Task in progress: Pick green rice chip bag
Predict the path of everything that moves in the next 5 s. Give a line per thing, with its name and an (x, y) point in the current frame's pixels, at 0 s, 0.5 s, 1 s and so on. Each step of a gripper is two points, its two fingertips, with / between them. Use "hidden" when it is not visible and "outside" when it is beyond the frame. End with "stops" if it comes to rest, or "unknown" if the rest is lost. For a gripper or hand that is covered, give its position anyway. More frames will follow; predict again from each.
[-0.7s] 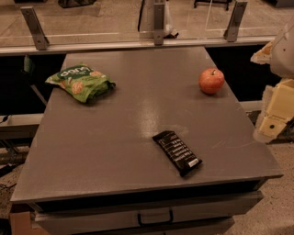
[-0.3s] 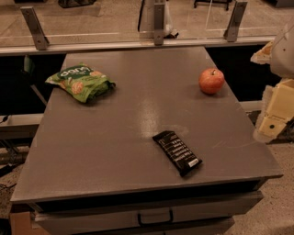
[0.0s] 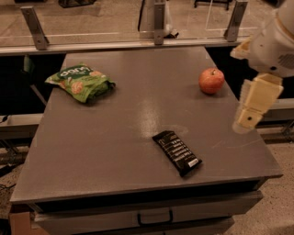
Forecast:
green rice chip bag: (81, 83) (81, 83) (81, 83) (81, 83) (81, 83) (81, 83) (81, 83) (80, 83) (79, 79) (80, 72) (82, 61)
robot gripper with yellow fingers: (240, 130)/(232, 54) (180, 109)/(178, 43) (160, 102)/(160, 40) (141, 100)/(150, 42) (118, 97)/(133, 46) (96, 94)/(116, 50) (79, 90)/(101, 52) (75, 91)/(95, 58) (75, 86)/(87, 66) (78, 76)/(82, 69) (82, 63)/(84, 57)

